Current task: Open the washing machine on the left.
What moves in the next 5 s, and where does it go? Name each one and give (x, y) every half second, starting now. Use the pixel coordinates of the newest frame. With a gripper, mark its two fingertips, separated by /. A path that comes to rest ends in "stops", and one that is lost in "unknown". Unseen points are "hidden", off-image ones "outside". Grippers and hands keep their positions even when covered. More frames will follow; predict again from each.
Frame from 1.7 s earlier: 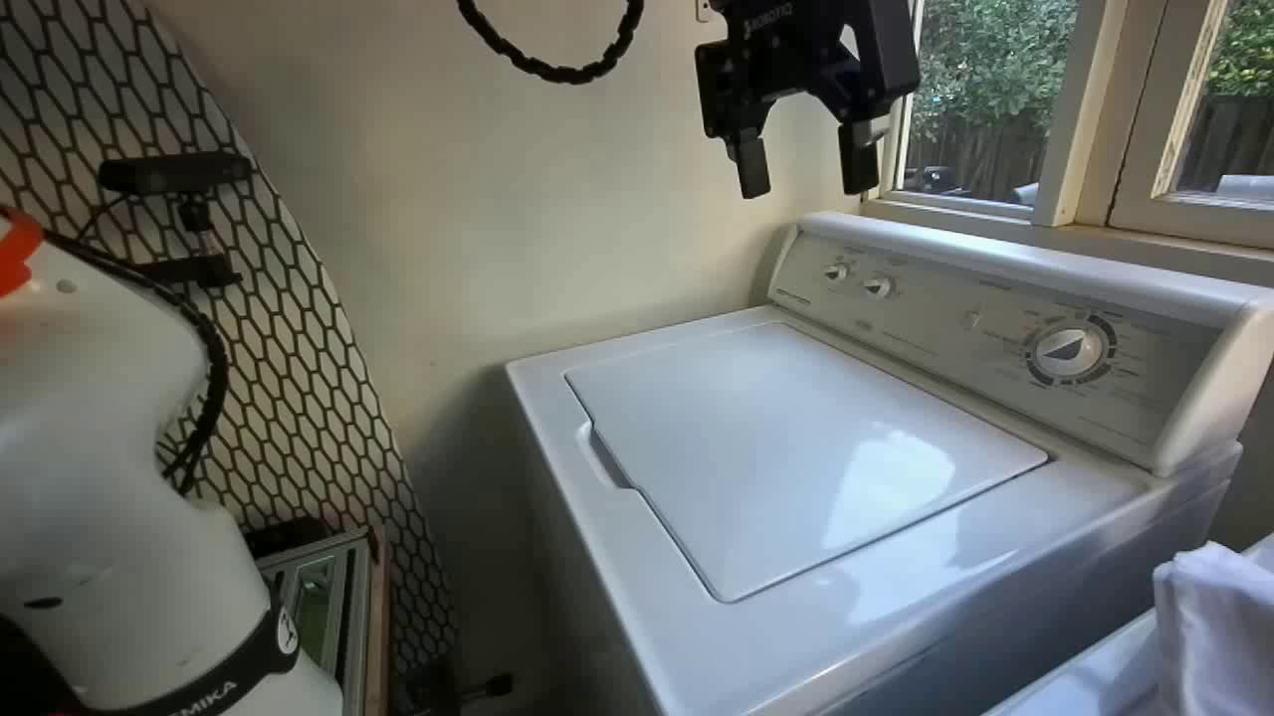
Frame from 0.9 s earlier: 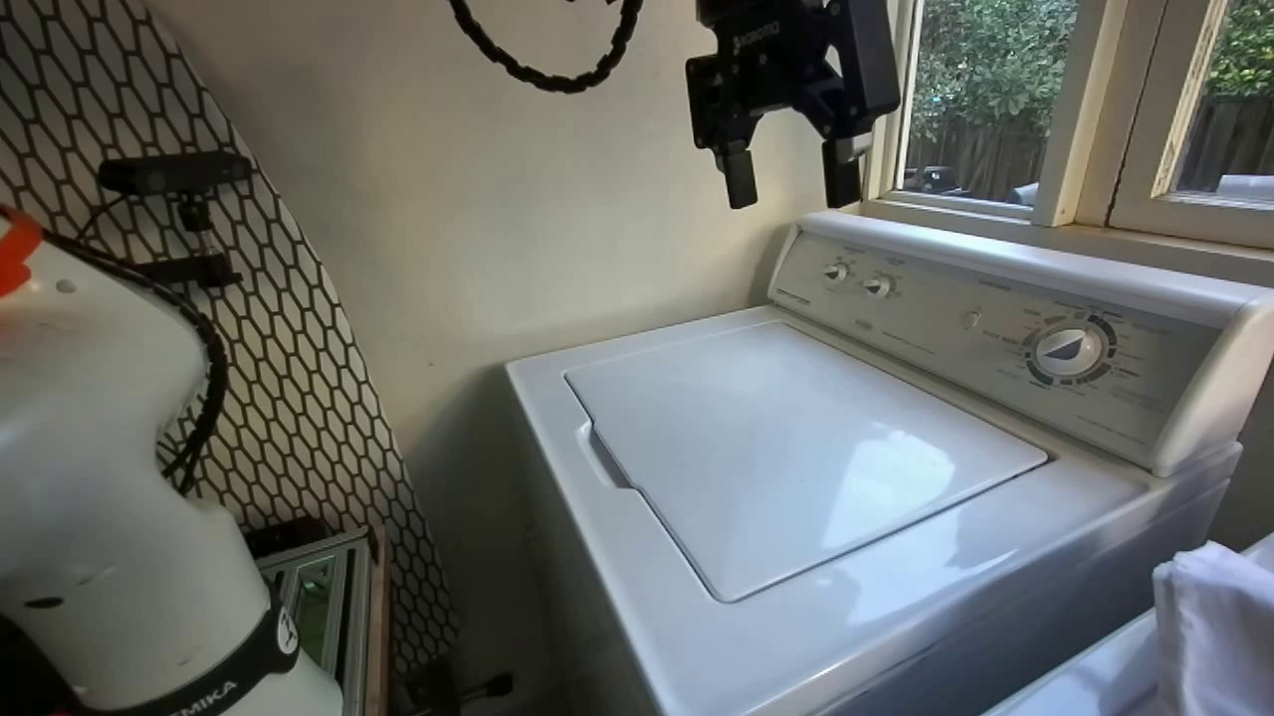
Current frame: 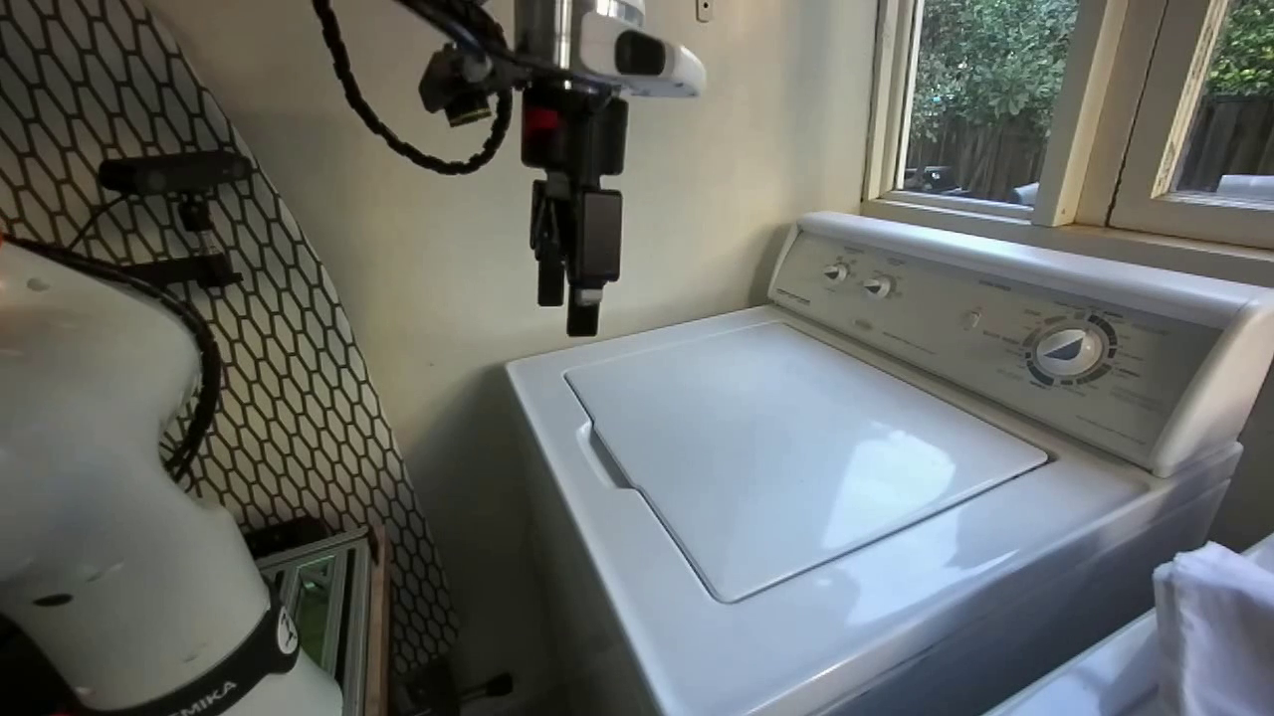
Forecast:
gripper: (585, 335)/(553, 308) (544, 381)/(522, 339) (546, 385)/(524, 344) (564, 423)/(546, 382) (563, 453)/(554, 411) (561, 452)/(556, 420) (581, 433)/(579, 426) (587, 446)/(587, 446) (588, 461)/(588, 461) stops

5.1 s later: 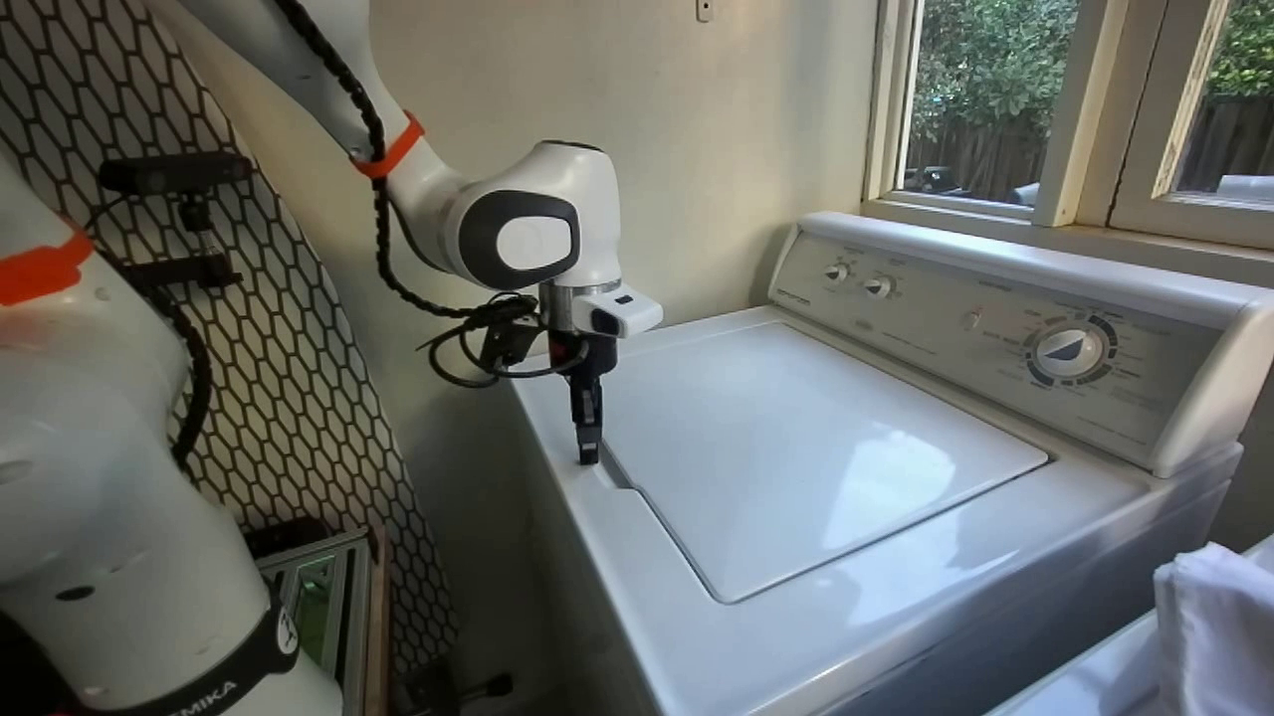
gripper: (588, 461)/(588, 461) (588, 462)/(588, 461) (589, 462)/(589, 462) (605, 466)/(605, 466) (606, 469)/(607, 468) (615, 453)/(615, 453) (615, 419)/(614, 419) (553, 433)/(553, 425) (555, 429)/(571, 388) (569, 437)/(592, 382) (575, 434)/(597, 374)

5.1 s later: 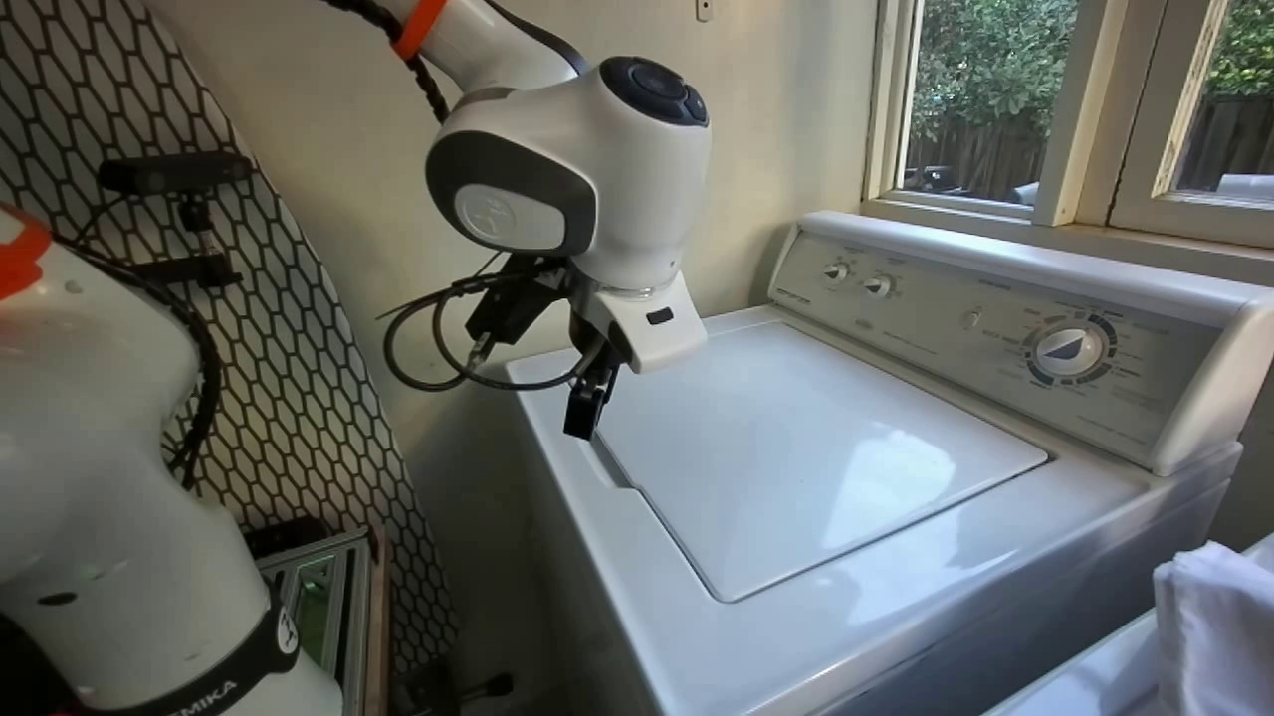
gripper: (581, 436)/(604, 374) (590, 461)/(612, 397) (588, 475)/(610, 411) (590, 456)/(618, 395) (600, 462)/(627, 401) (608, 463)/(635, 401) (609, 461)/(637, 400) (609, 459)/(638, 398) (608, 446)/(644, 389) (609, 434)/(648, 379) (609, 423)/(645, 376)

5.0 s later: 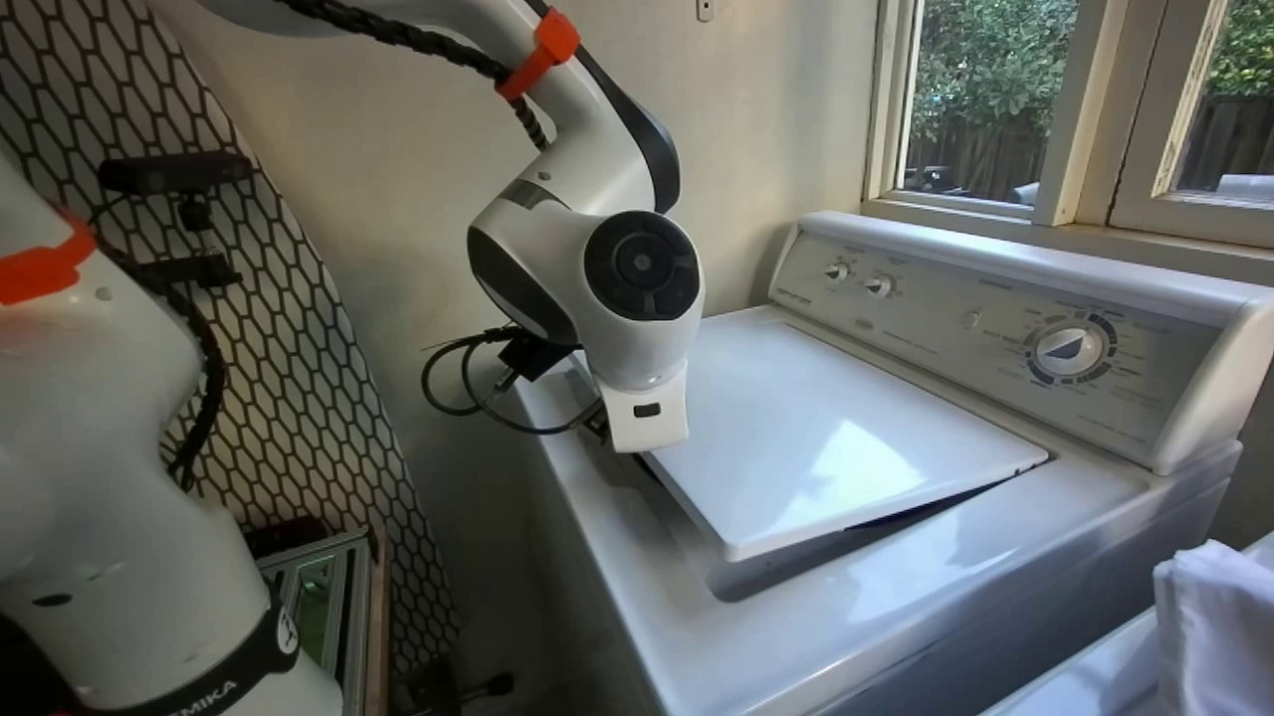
white washing machine lid: (784, 416) (790, 401) (801, 380) (852, 322) (903, 264) (946, 237) (960, 238) (969, 239) (974, 240) (981, 241) (987, 243)
gripper: (609, 423)/(645, 376) (609, 409)/(635, 373) (620, 356)/(636, 331) (692, 212)/(707, 177) (839, 79)/(844, 53) (927, 53)/(928, 20) (955, 49)/(953, 7) (963, 47)/outside (967, 48)/outside (985, 57)/outside (981, 3)/outside

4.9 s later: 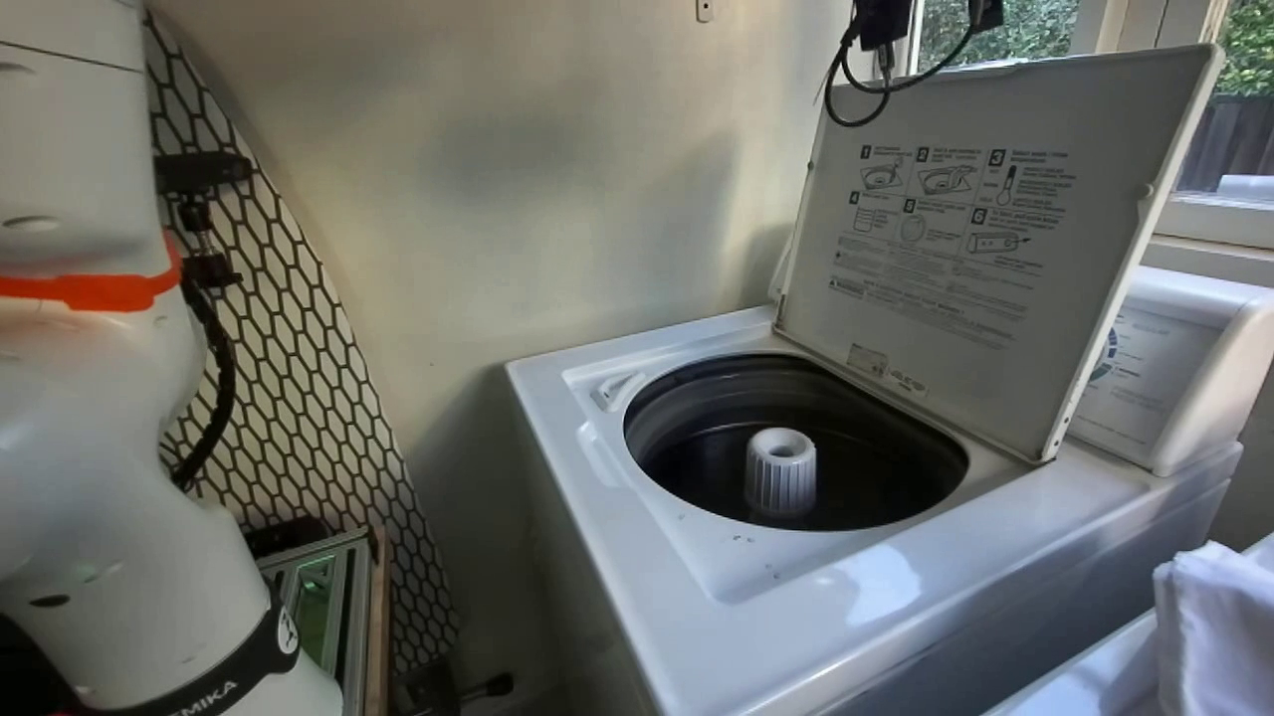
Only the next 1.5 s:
gripper: (985, 5)/outside (935, 8)/outside (847, 22)/outside unknown

